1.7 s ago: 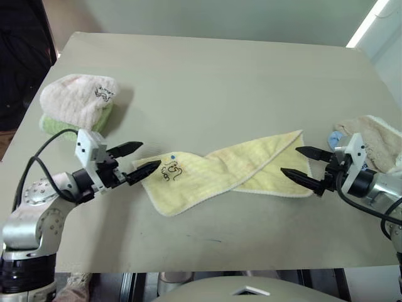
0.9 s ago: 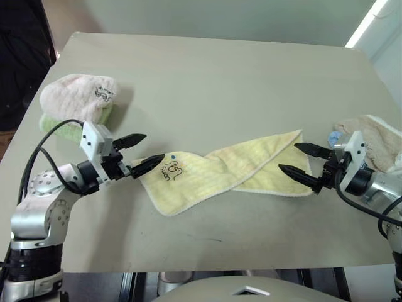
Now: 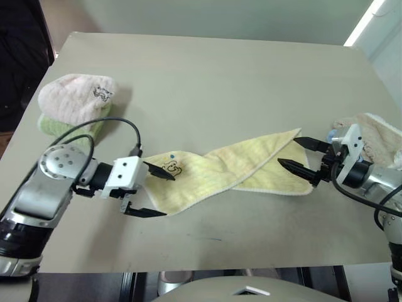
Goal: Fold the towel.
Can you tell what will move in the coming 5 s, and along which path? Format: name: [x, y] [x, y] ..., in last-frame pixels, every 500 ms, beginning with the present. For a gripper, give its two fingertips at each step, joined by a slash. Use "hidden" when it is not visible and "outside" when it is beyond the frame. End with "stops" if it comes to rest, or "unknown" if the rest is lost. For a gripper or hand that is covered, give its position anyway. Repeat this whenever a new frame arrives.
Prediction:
yellow towel: [227, 172] [226, 171] [226, 170] [224, 168] [223, 167] [222, 166] [223, 164] [217, 154] [212, 143] [210, 142] [206, 139]
left gripper: [175, 179]/[167, 214] [173, 188]/[167, 212] [171, 197]/[168, 210] [166, 200]/[165, 204] [166, 199]/[165, 203] [166, 197]/[165, 202] [170, 187]/[169, 191] [148, 165]/[147, 168] [126, 142]/[126, 145] [117, 137]/[117, 139] [121, 122]/[121, 125]
right gripper: [293, 139]/[277, 159] [295, 137]/[278, 157] [296, 135]/[279, 155] [304, 126]/[286, 148] [299, 126]/[288, 141] [294, 125]/[289, 135] [291, 125]/[292, 130] [300, 133]/[300, 137] [309, 140]/[308, 145] [307, 157]/[304, 162] [303, 137]/[300, 142]

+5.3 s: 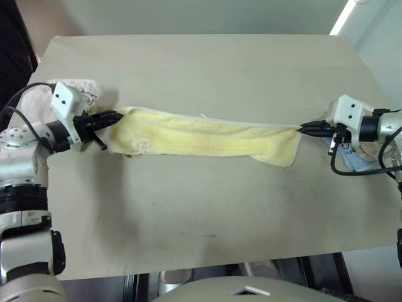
yellow towel: [204, 137] [197, 128] [188, 129] [196, 137] [196, 140] [194, 139] [194, 139] [194, 139] [194, 139] [195, 139] [199, 139]
left gripper: [122, 114]/[122, 116] [100, 101]/[100, 104] [76, 104]/[77, 106] [102, 121]/[103, 124] [121, 121]/[121, 124] [116, 117]/[127, 128] [88, 84]/[115, 100] [121, 84]/[143, 104] [160, 118]/[172, 143] [160, 127]/[172, 151] [159, 134]/[170, 158]
right gripper: [300, 125]/[297, 130] [309, 124]/[307, 129] [313, 140]/[311, 145] [300, 128]/[297, 133] [283, 124]/[281, 128] [283, 120]/[278, 131] [306, 104]/[291, 127] [291, 147]/[278, 154] [286, 151]/[274, 154] [285, 151]/[280, 152] [295, 148]/[290, 148]

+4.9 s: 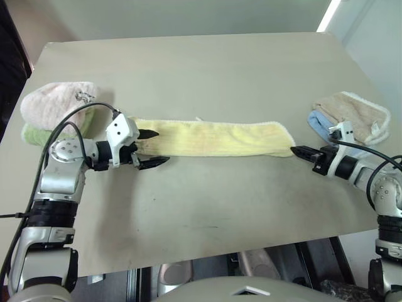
yellow towel: [199, 138] [199, 139] [199, 140] [199, 140] [199, 141] [199, 141] [200, 140] [227, 138] [226, 138] [210, 140] [207, 140]
left gripper: [159, 134]/[170, 157] [159, 135]/[170, 159] [160, 136]/[171, 160] [161, 136]/[172, 160] [162, 136]/[173, 159] [165, 135]/[175, 159] [167, 134]/[177, 158] [168, 133]/[179, 157] [171, 132]/[182, 156] [174, 133]/[184, 157] [170, 133]/[182, 155]
right gripper: [294, 148]/[290, 148] [298, 147]/[288, 149] [303, 148]/[288, 149] [297, 156]/[285, 149] [291, 164]/[283, 150] [287, 161]/[282, 146] [286, 154]/[282, 147] [312, 135]/[309, 130] [280, 128]/[277, 127] [234, 135]/[229, 139] [236, 130]/[225, 143]

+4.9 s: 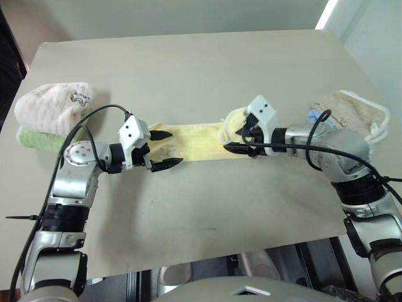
yellow towel: [207, 140] [207, 140] [207, 140] [208, 140] [212, 140] [213, 140] [234, 135] [249, 138] [253, 141] stops
left gripper: [173, 135]/[183, 159] [161, 125]/[176, 140] [155, 149]/[165, 147] [152, 162]/[157, 148] [155, 145]/[157, 138] [161, 139]/[162, 135] [219, 115]/[221, 117] [267, 130]/[269, 133] [270, 126]/[286, 139] [251, 116]/[259, 122] [241, 132]/[242, 134]
right gripper: [235, 132]/[223, 147] [241, 122]/[236, 128] [239, 124]/[236, 125] [237, 106]/[234, 108] [242, 93]/[240, 94] [260, 134]/[258, 136] [280, 144]/[278, 146] [299, 149]/[297, 150] [305, 145]/[303, 147] [282, 125]/[279, 127] [263, 130]/[261, 132]

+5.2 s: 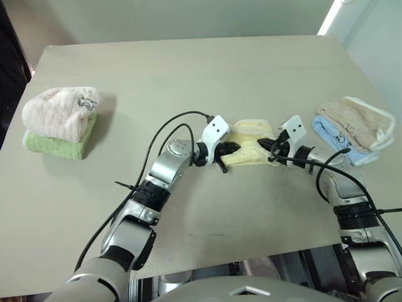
yellow towel: [249, 143] [246, 142] [244, 142] [241, 141] [240, 140] [263, 127] [355, 82] [354, 100] stops
left gripper: [239, 145]/[241, 147] [202, 97]/[204, 99] [184, 124]/[185, 125] [191, 123]/[192, 125] [194, 125]/[195, 127] [195, 127]/[196, 129] [201, 128]/[202, 130] [204, 129]/[205, 131] [206, 129]/[207, 131] stops
right gripper: [259, 139]/[257, 141] [282, 120]/[276, 125] [274, 129]/[260, 132] [263, 141]/[253, 140] [251, 143]/[246, 142] [278, 127]/[273, 124] [372, 85]/[369, 79] [365, 111]/[362, 105] [377, 120]/[370, 102] [396, 111]/[393, 90] [399, 110]/[396, 85]

